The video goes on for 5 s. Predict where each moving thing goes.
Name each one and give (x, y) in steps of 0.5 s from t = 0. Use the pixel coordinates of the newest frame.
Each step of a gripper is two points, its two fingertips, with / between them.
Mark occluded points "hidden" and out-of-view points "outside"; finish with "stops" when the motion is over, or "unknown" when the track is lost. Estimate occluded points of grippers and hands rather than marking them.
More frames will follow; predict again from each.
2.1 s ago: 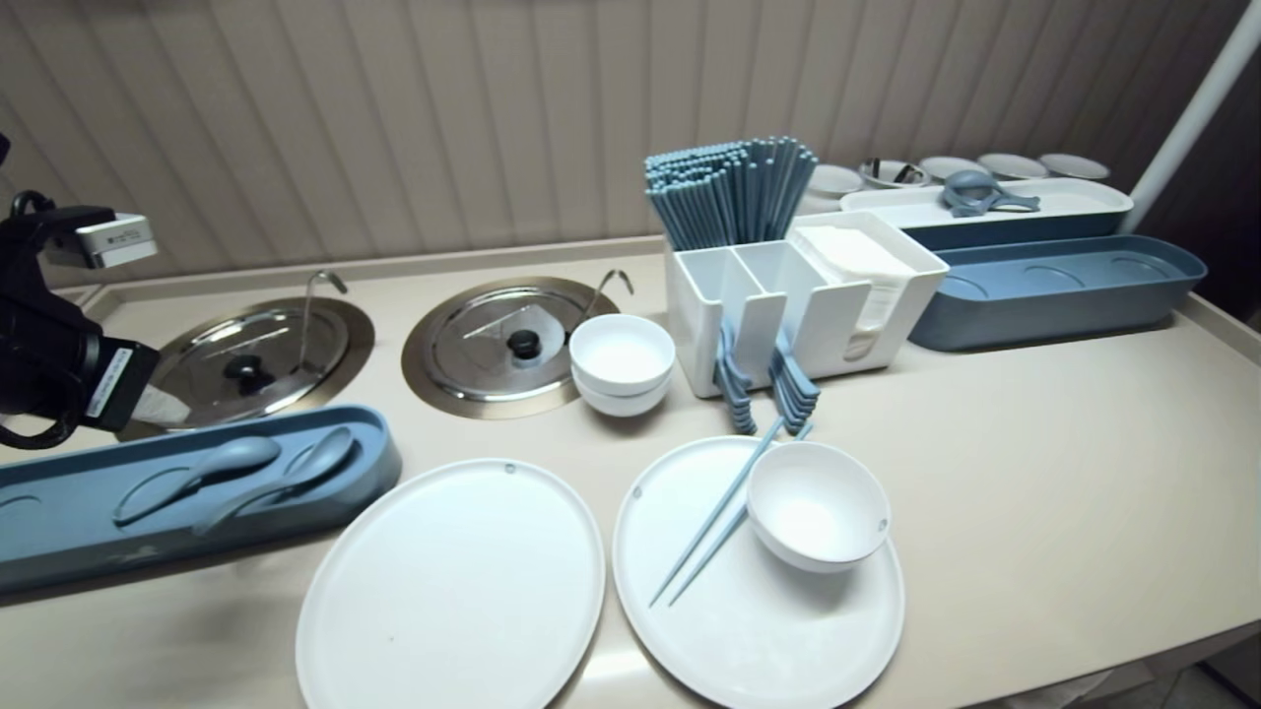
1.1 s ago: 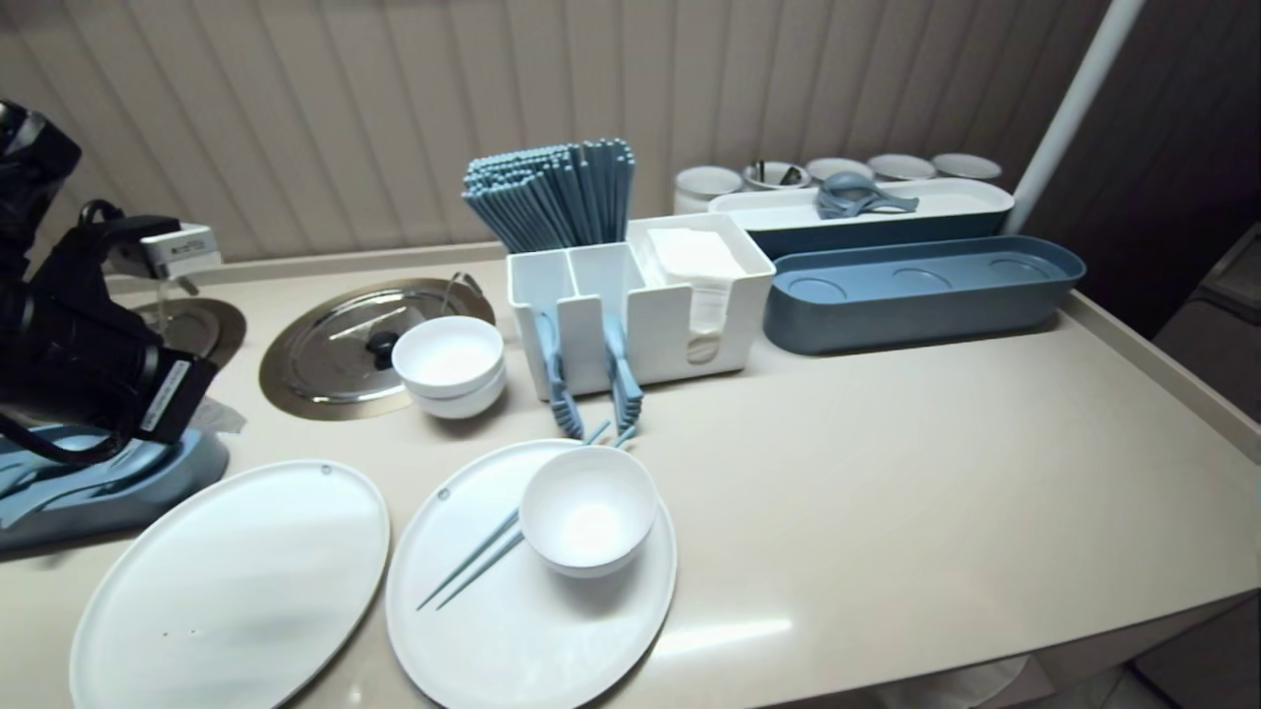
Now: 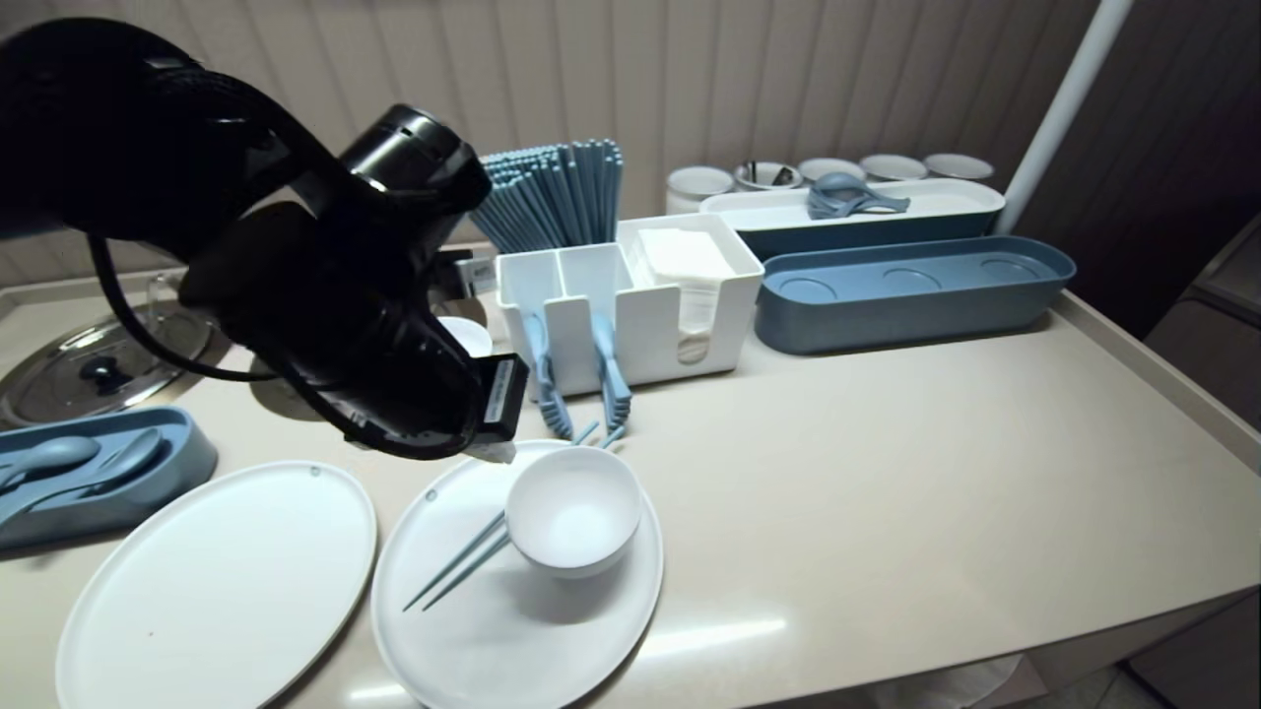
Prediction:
white bowl: (573, 514) (573, 520) (565, 614) stops
blue chopstick: (500, 516) (500, 521) (491, 599) stops
blue chopstick: (522, 520) (522, 525) (516, 605) stops
robot's left gripper: (516, 429)/(520, 429) (519, 425)/(523, 425) (508, 419)/(512, 420) (495, 459)/(499, 460) (481, 516)/(485, 517) (501, 527)/(506, 529) (467, 518)/(541, 547) (465, 525)/(567, 568) (483, 526)/(590, 572) (518, 550)/(546, 562) (521, 558)/(524, 560)

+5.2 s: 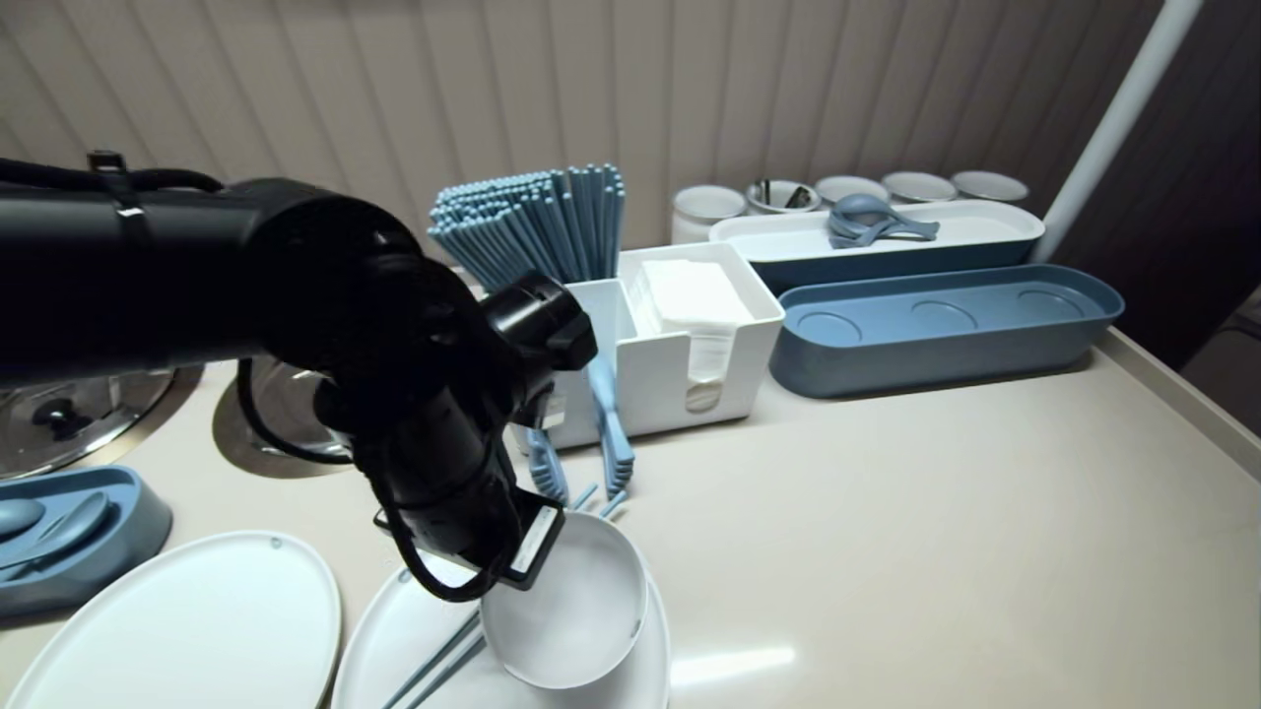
white bowl: (564, 601) (469, 510) (375, 419) (355, 387) (386, 396) (401, 397) (405, 393) (412, 402) stops
robot's left gripper: (515, 542)/(519, 544) (464, 462)/(469, 464) (299, 368)/(303, 369) (320, 364)/(324, 364) (346, 379)/(350, 379) (361, 363)/(365, 363) (366, 365)/(369, 365) (336, 369)/(395, 368) (294, 343)/(394, 338) (289, 347)/(403, 342) (344, 382)/(414, 390)

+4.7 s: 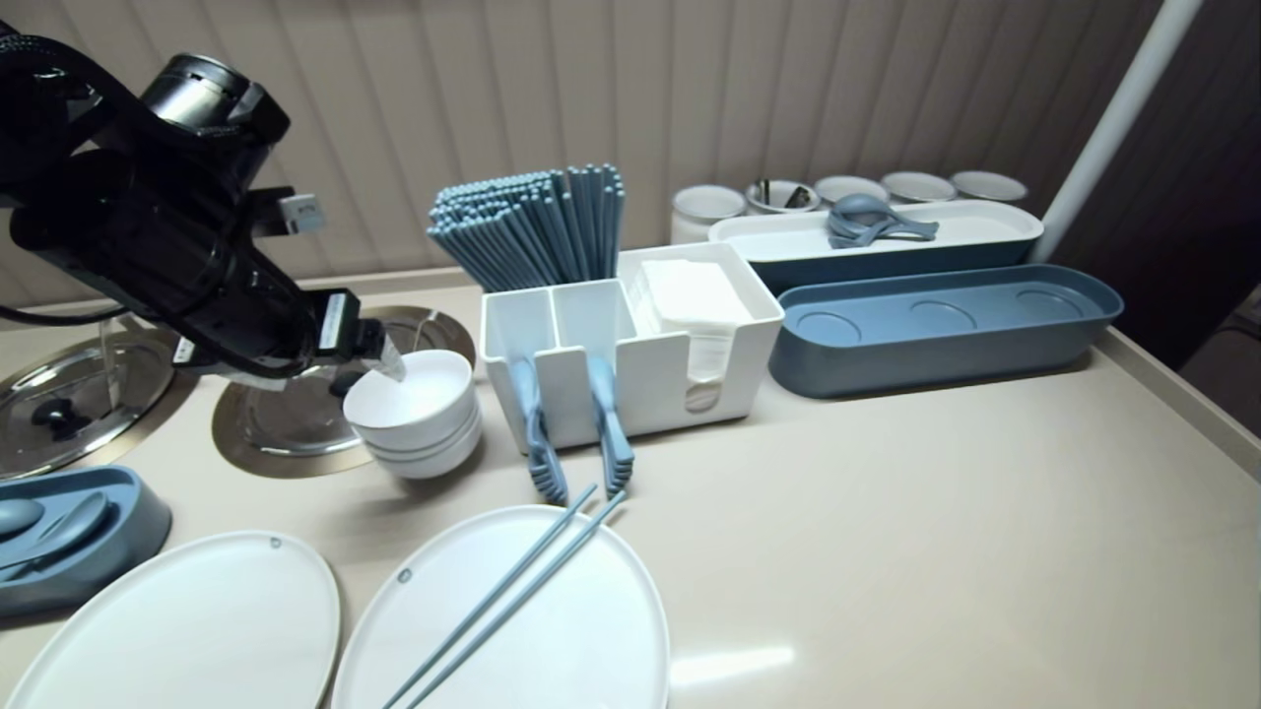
blue chopstick: (491, 597) (491, 597) (491, 597) (491, 597) (491, 597) (491, 597) (491, 597) (490, 597) (483, 593) (483, 590) (483, 559)
blue chopstick: (516, 603) (516, 603) (516, 603) (516, 603) (516, 603) (516, 603) (516, 603) (515, 602) (491, 597) (491, 594) (491, 561)
robot's left gripper: (299, 355)/(412, 352) (398, 430)/(403, 432) (438, 536)/(441, 539) (507, 511)/(510, 514) (505, 497)/(544, 530) (510, 489)/(578, 543) (515, 502)/(591, 563) (513, 504)/(593, 568) (541, 533)/(556, 546) (544, 537)/(550, 542) (535, 506)/(542, 511)

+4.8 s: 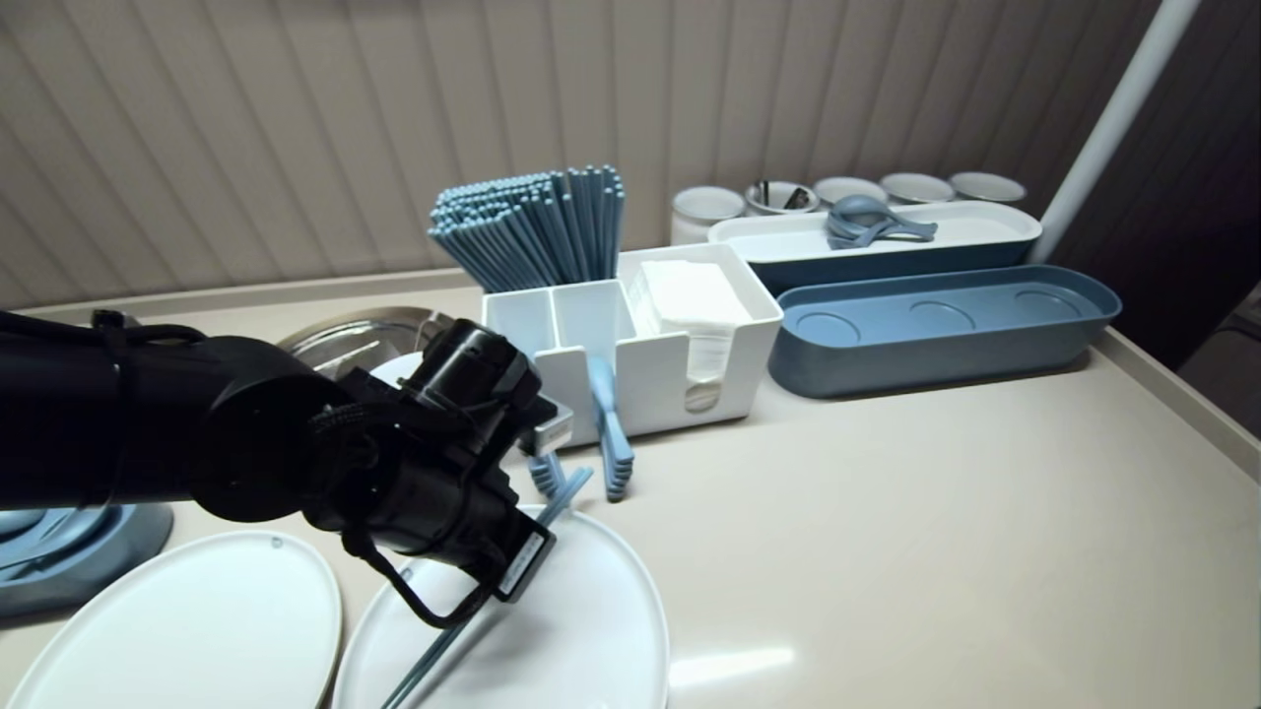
blue chopstick: (483, 589) (483, 513) (483, 437) (461, 229) (501, 139) (535, 132) (543, 157) (550, 185) (552, 188) (546, 158) (550, 163)
blue chopstick: (491, 593) (492, 514) (493, 435) (471, 225) (511, 137) (543, 130) (551, 155) (558, 183) (560, 186) (553, 156) (558, 160)
robot's left gripper: (540, 522)/(546, 528) (530, 487)/(537, 493) (529, 361)/(538, 364) (452, 129)/(463, 126) (488, 37)/(498, 32) outside (525, 63)/(533, 60) (545, 105)/(553, 103) (550, 107)/(558, 105) (528, 60)/(537, 57) (549, 63)/(558, 62)

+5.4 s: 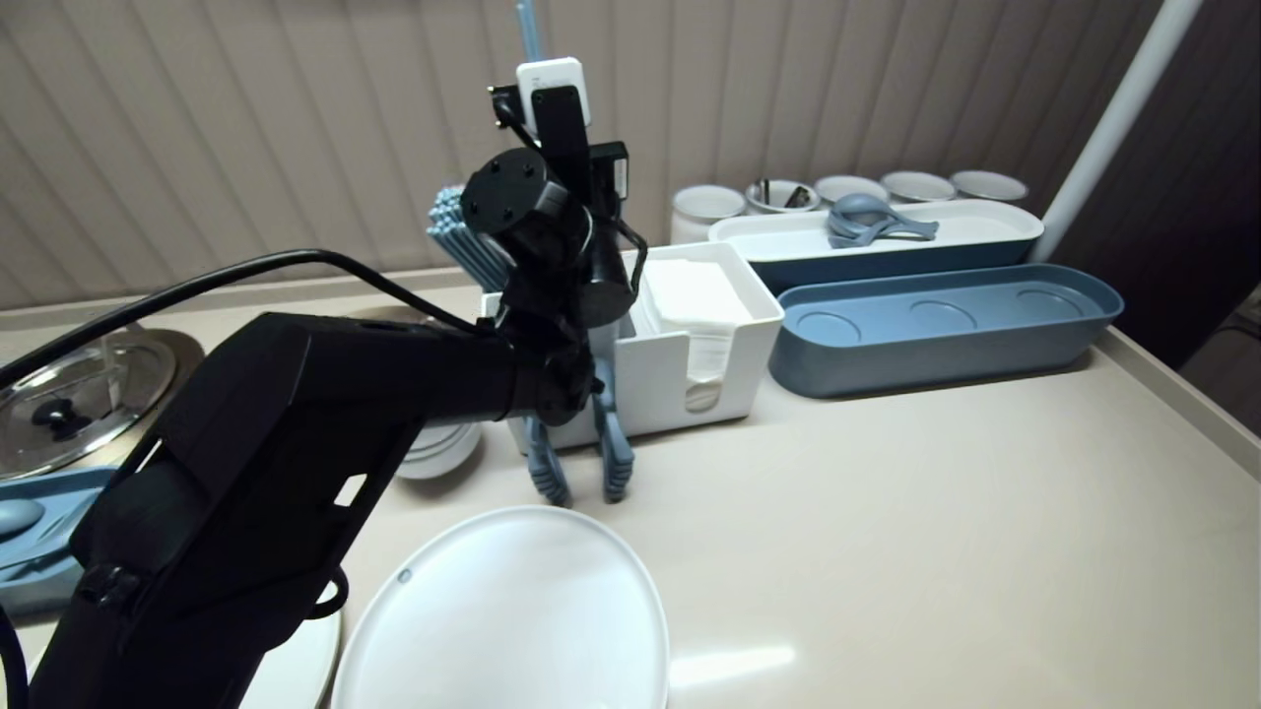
blue chopstick: (556, 177) (558, 186) (558, 188) (558, 189) (583, 271) (595, 299) stops
blue chopstick: (564, 173) (565, 182) (565, 184) (565, 185) (591, 270) (603, 299) stops
robot's left gripper: (569, 96)/(577, 95) (573, 107)/(581, 106) (573, 108)/(581, 107) (571, 107)/(579, 107) (538, 106)/(602, 98) (498, 73)/(596, 56) (455, 30)/(575, 5) (431, 23)/outside (386, 57)/(545, 64) (450, 115)/(594, 120) (562, 196)/(678, 191)

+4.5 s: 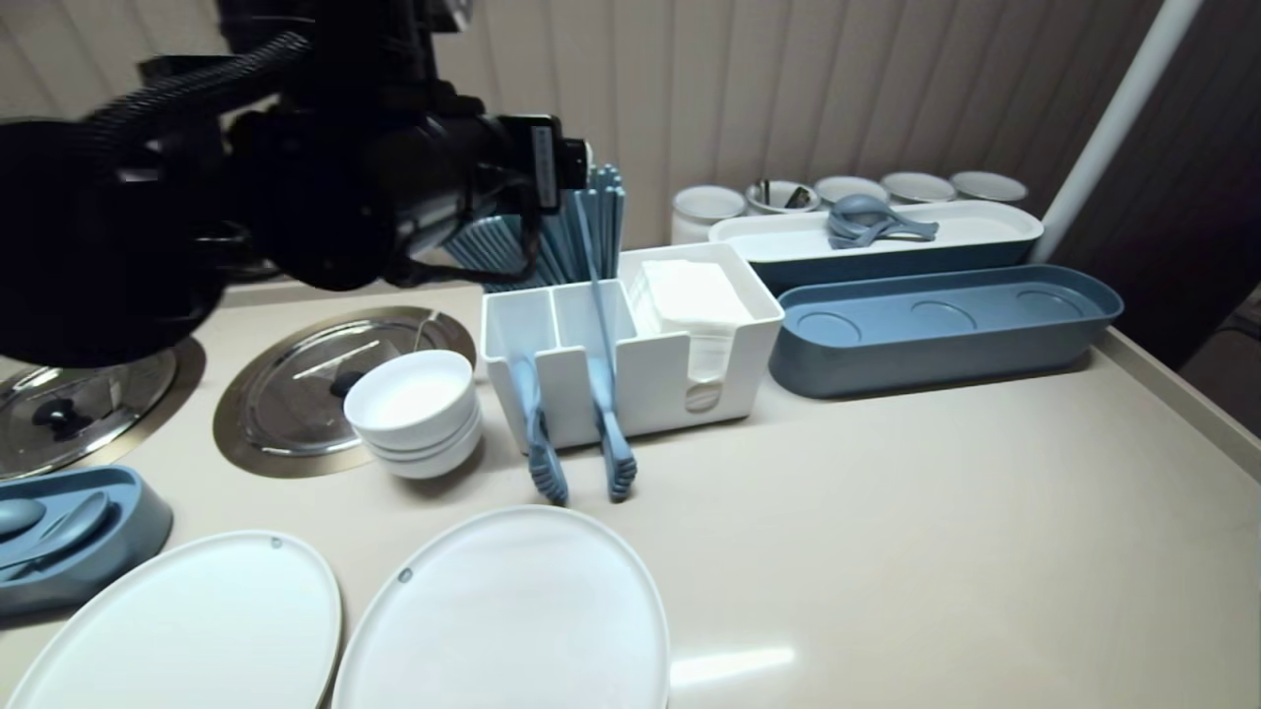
blue chopstick: (595, 299) (595, 299) (595, 299) (595, 299) (595, 298) (593, 294) (575, 239) (551, 156) (527, 67) (531, 78) (529, 120)
blue chopstick: (603, 299) (603, 299) (603, 299) (603, 299) (602, 298) (599, 294) (581, 239) (557, 155) (533, 65) (537, 76) (534, 118)
robot's left gripper: (463, 123)/(604, 127) (563, 202)/(677, 198) (562, 231)/(668, 227) (578, 253)/(678, 246) (596, 247)/(633, 244) (600, 242)/(604, 242) (587, 190)/(592, 190) (558, 120)/(565, 119) (514, 29)/(521, 26) (536, 4)/(543, 1) (526, 45)/(533, 44)

